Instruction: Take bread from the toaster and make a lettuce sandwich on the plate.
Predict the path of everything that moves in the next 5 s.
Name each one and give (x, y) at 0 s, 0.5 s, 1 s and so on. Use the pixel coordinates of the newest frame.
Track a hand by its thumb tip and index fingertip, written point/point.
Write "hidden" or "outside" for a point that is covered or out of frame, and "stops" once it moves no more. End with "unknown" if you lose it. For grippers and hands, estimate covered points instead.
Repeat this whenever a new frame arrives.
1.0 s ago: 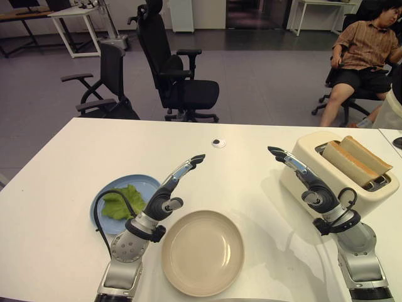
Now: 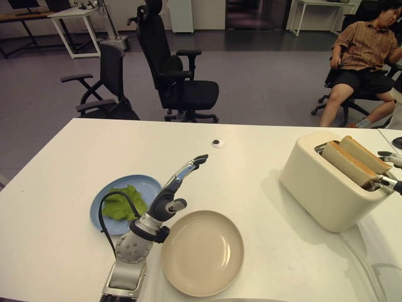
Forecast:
slice of bread: (359, 167) (367, 151) (293, 186) (219, 245) (210, 245) (203, 252) stops
slice of bread: (345, 174) (345, 174) (345, 174) (345, 174) (345, 174) (345, 174) (345, 174) (345, 174) (345, 174) (334, 151) (314, 112)
green lettuce leaf: (124, 203) (124, 203) (124, 203) (124, 203) (127, 202) (147, 210) (175, 225) (183, 234) (190, 244) (193, 247) (193, 247)
left robot hand: (185, 204)/(208, 155) (185, 202)/(206, 155) (128, 189)/(121, 159) (136, 215)/(122, 184) (132, 219)/(131, 201) (143, 223)/(146, 206) (163, 234)/(170, 210) (165, 238)/(178, 199) (166, 241)/(186, 189) (163, 244)/(187, 185) (158, 248)/(183, 186)
right robot hand: (374, 179)/(379, 158) (388, 164)/(393, 146) (322, 181)/(307, 153) (232, 227)/(212, 217) (208, 217)/(194, 204) (223, 192)/(203, 183) (265, 170)/(240, 159) (299, 168)/(286, 151) (334, 167)/(332, 142) (341, 144)/(337, 111) (331, 108)/(314, 65)

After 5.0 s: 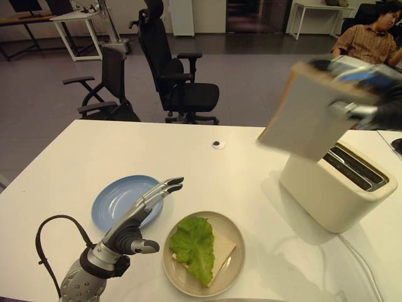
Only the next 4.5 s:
slice of bread: (203, 252) (203, 252) (203, 252) (204, 251) (206, 247) (209, 238) (211, 234) (219, 227) (222, 202) (225, 177)
slice of bread: (314, 112) (266, 172) (218, 232) (206, 246) (205, 242) (208, 232) (212, 228) (219, 221) (223, 196) (228, 171)
green lettuce leaf: (193, 247) (193, 248) (193, 248) (194, 247) (195, 242) (199, 234) (201, 230) (208, 223) (213, 199) (219, 174)
beige plate: (203, 254) (203, 254) (203, 254) (206, 252) (207, 247) (210, 238) (212, 233) (219, 226) (223, 201) (227, 176)
left robot hand: (158, 248)/(183, 186) (176, 272)/(203, 207) (194, 296)/(223, 228) (186, 301)/(219, 247) (183, 301)/(215, 257) (200, 299)/(217, 247) (151, 242)/(160, 225) (180, 267)/(188, 254) (187, 238)/(200, 210) (194, 210)/(212, 165)
right robot hand: (331, 108)/(314, 65) (276, 157)/(259, 131) (220, 207)/(204, 196) (207, 225)/(189, 217) (198, 217)/(185, 204) (224, 182)/(189, 154) (282, 225)/(273, 211) (261, 269)/(251, 255) (268, 234)/(252, 212) (276, 198)/(253, 170)

